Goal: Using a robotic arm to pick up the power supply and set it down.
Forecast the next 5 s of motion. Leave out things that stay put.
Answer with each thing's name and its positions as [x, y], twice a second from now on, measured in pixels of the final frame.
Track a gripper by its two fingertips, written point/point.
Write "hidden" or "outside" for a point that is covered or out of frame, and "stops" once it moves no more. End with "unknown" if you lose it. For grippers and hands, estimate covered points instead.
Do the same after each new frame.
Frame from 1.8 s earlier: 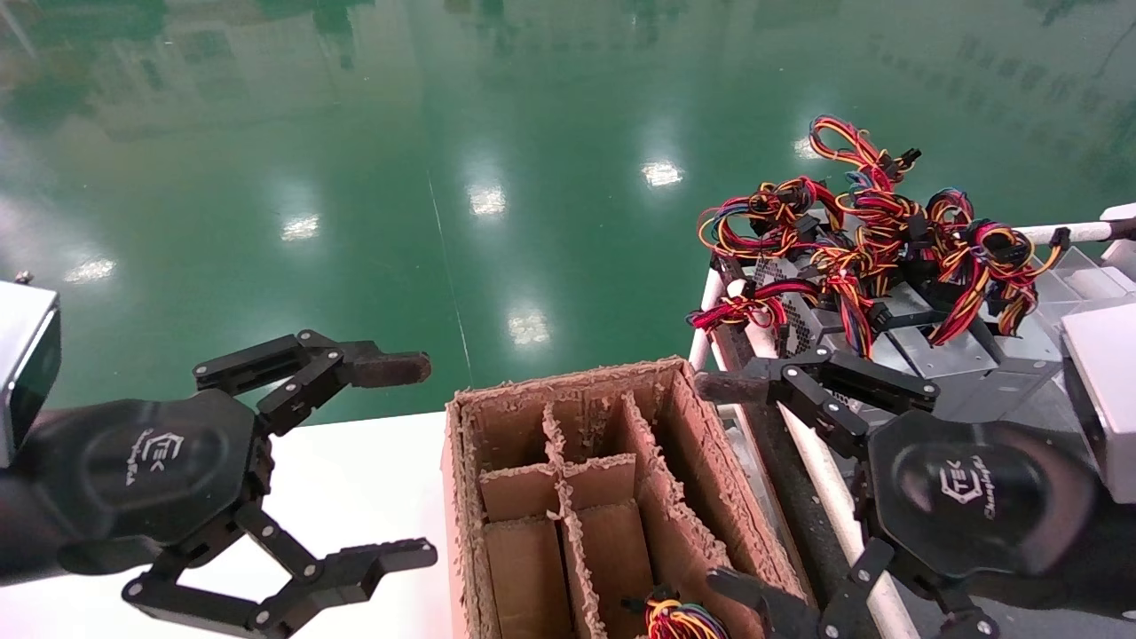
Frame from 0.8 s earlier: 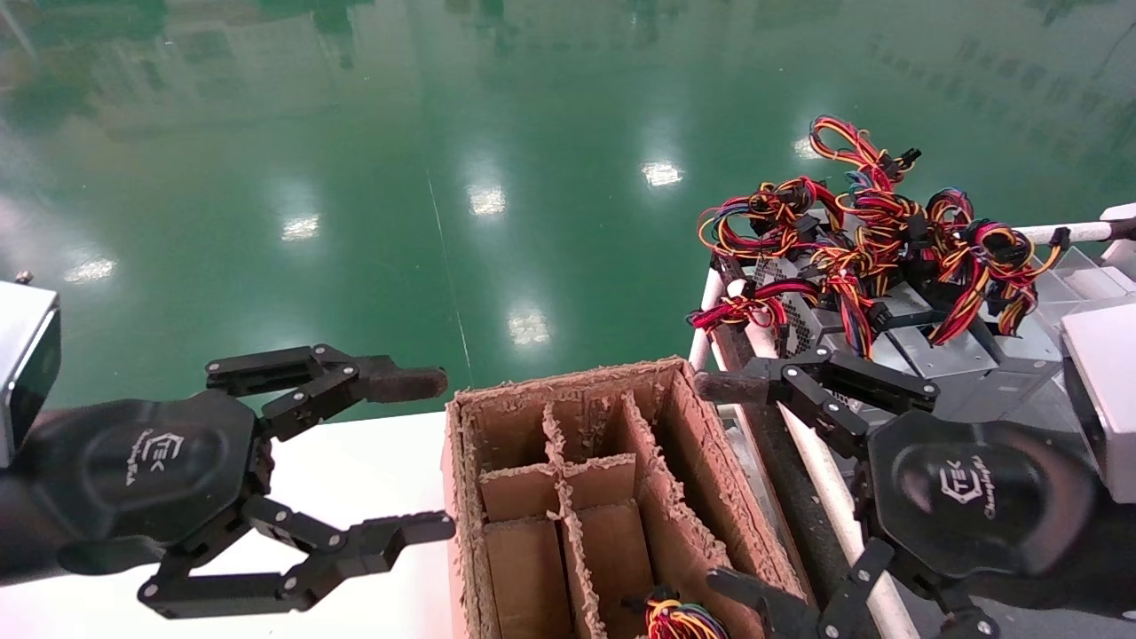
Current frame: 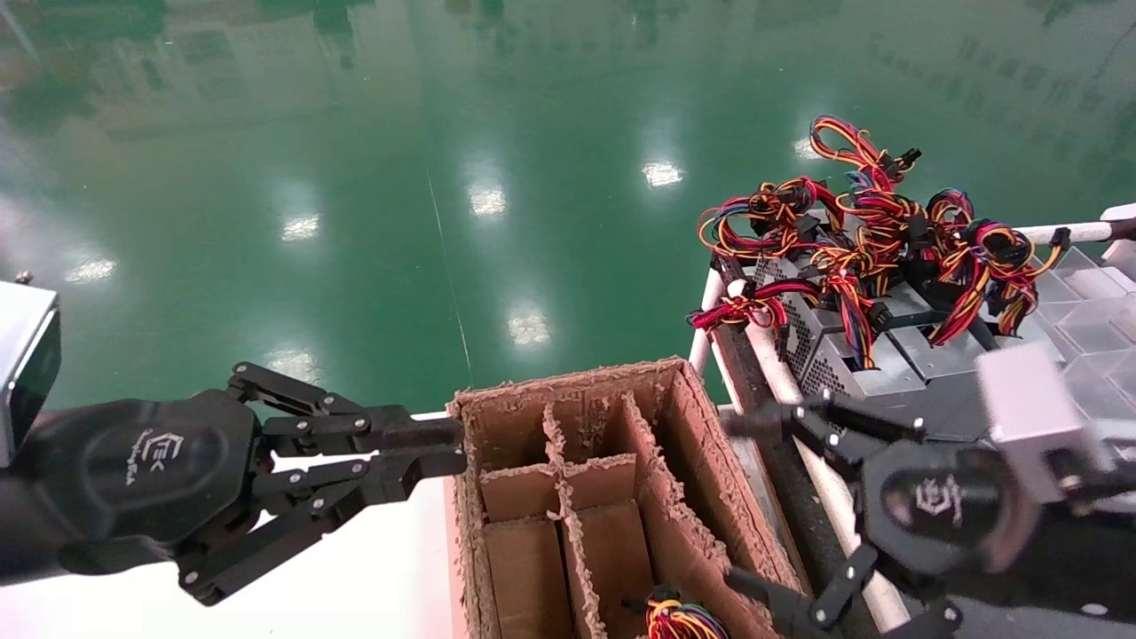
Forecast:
grey power supply with colored wires: [678, 625] [678, 625] [678, 625] [676, 627] [673, 628] [671, 627] [693, 605] [813, 497] [862, 484] [911, 470] [916, 459]
robot's left gripper: [444, 403]/[443, 364] [446, 388]/[445, 379] [446, 388]/[445, 378] [444, 406]/[443, 362] [432, 443]/[431, 332] [412, 475]/[415, 312] [406, 482]/[410, 307] stops
robot's right gripper: [710, 619]/[715, 491] outside/[718, 593] outside/[709, 627] outside outside outside [712, 616]/[712, 608] [893, 359]/[893, 354] [1096, 274]/[1097, 270] [1035, 352]/[1037, 349] [960, 357]/[962, 354]

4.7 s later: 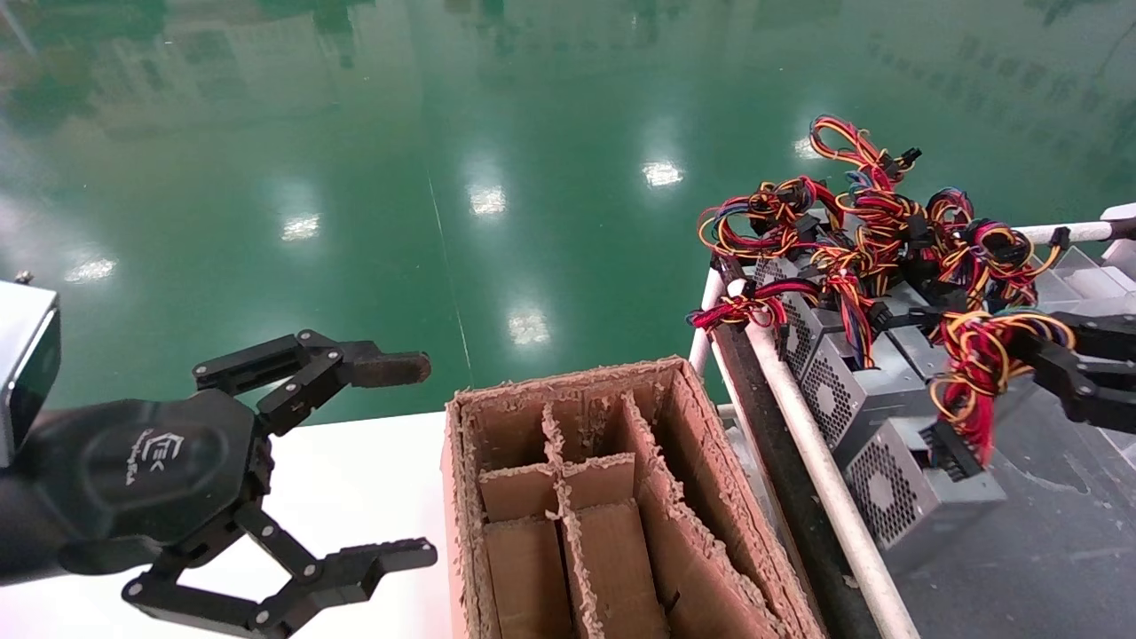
grey power supply with colored wires: [930, 465] [906, 455] [882, 445] [863, 437] stops
robot's right gripper: [994, 354]/[996, 350] [951, 368]/[953, 364] [964, 375]/[970, 360] [1015, 316]/[1034, 274] [991, 308]/[1013, 240] [887, 377]/[901, 288] [799, 453]/[808, 342] [722, 543]/[728, 403] [684, 598]/[690, 438] [688, 592]/[693, 434] [690, 589]/[695, 433]

